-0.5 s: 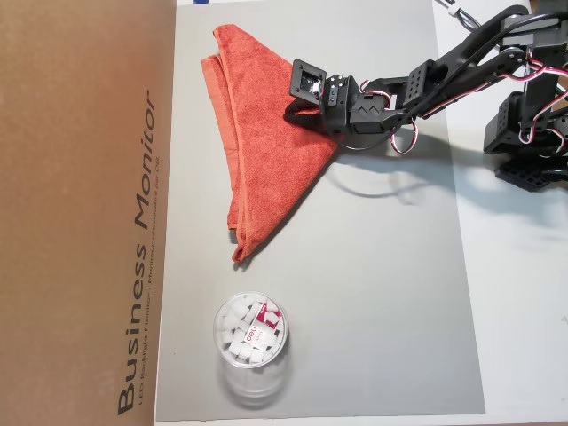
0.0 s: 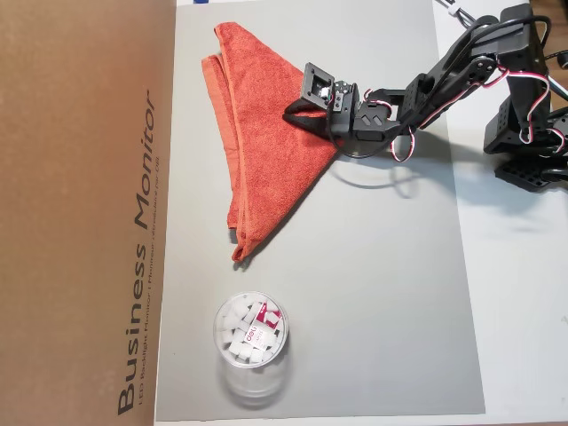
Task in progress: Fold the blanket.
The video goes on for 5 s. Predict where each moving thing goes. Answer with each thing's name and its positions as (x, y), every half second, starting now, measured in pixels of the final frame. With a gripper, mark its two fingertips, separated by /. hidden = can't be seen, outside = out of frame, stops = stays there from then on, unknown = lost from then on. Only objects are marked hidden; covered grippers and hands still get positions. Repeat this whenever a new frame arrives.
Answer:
gripper: (286, 116)/(286, 115) (280, 106)/(280, 105) (276, 86)/(276, 86) (294, 74)/(294, 74) (319, 97)/(319, 97) (364, 118)/(364, 118) (393, 133)/(393, 133) (395, 143)/(395, 143) (398, 150)/(398, 150) (415, 157)/(415, 157) (419, 158)/(419, 158)

